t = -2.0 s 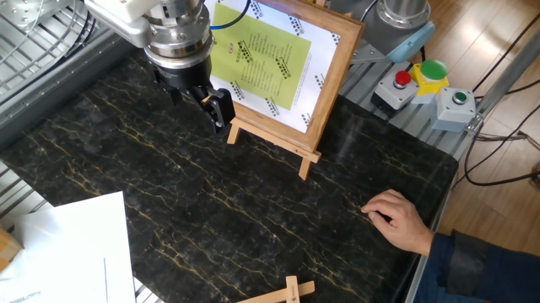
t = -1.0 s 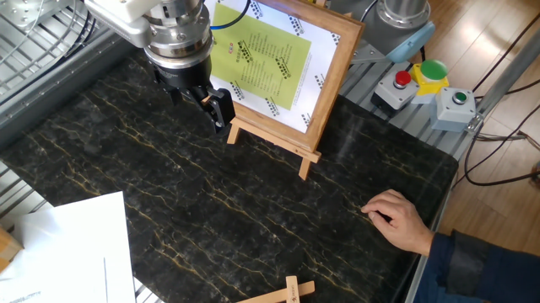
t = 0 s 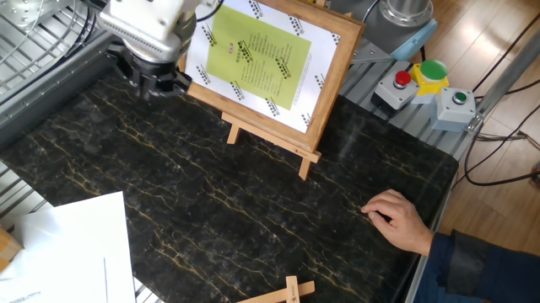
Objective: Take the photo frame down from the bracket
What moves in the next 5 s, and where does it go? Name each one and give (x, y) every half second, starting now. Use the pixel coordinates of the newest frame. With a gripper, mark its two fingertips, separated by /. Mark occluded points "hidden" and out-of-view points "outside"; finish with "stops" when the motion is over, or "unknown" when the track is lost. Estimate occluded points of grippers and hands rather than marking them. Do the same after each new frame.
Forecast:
black robot gripper: (174, 105)/(132, 89) (165, 97)/(132, 86) (163, 71)/(143, 73) (171, 53)/(166, 58) (171, 56)/(172, 64) (191, 46)/(196, 54) (209, 28)/(213, 35) outside outside outside outside

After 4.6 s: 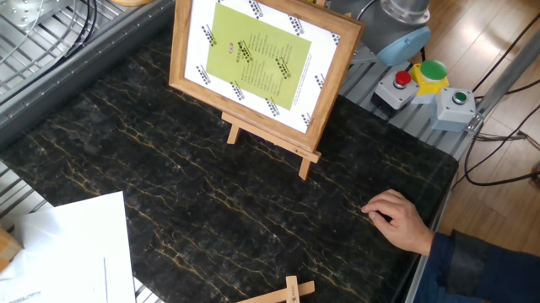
black robot gripper: outside outside outside outside outside outside (244, 10)/(256, 0) (242, 16)/(252, 0) (242, 20)/(248, 5) (239, 21)/(244, 11) (236, 17)/(241, 8)

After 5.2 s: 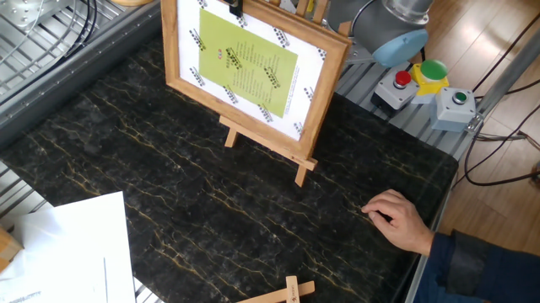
wooden photo frame: (246, 64) (228, 75) (211, 87) (194, 98) (191, 100) (186, 102) (185, 103) (182, 105) (163, 115) (150, 125) (164, 132)
black robot gripper: (235, 15)/(240, 7) (220, 24)/(225, 15) (204, 33)/(210, 24) (188, 41)/(194, 33) (185, 43)/(191, 34) (181, 44)/(188, 36) (180, 46)/(186, 37) (177, 48)/(184, 40) (159, 57)/(166, 48) (146, 66)/(154, 58) (157, 79)/(165, 71)

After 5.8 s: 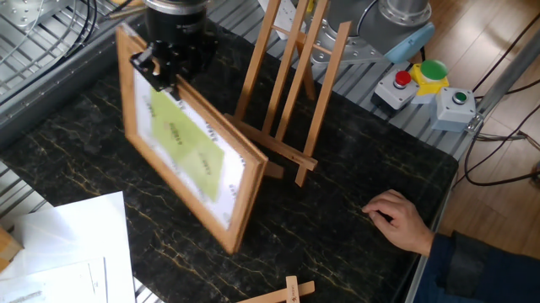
wooden photo frame: (186, 144) (196, 137) (199, 135) (199, 136) (196, 140) (196, 146) (203, 152) (207, 155) (209, 159) stops
black robot gripper: (175, 98)/(182, 92) (185, 95)/(193, 88) (189, 94)/(196, 87) (190, 95)/(197, 88) (187, 99)/(194, 92) (185, 106)/(193, 99) (189, 113)/(196, 106) (192, 116)/(200, 109) (192, 124)/(205, 111) (188, 129)/(212, 106) (186, 127)/(215, 101)

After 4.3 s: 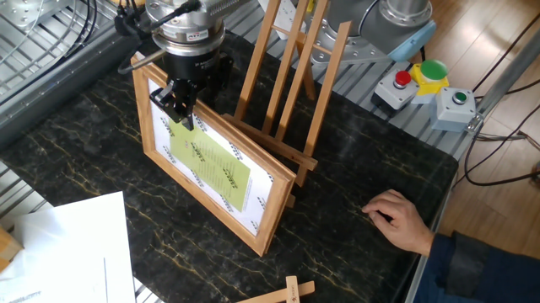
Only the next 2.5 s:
black robot gripper: (189, 129)/(211, 107) (186, 129)/(213, 104) (186, 118)/(219, 92) (189, 89)/(223, 62) (209, 35)/(236, 7) (207, 23)/(235, 0)

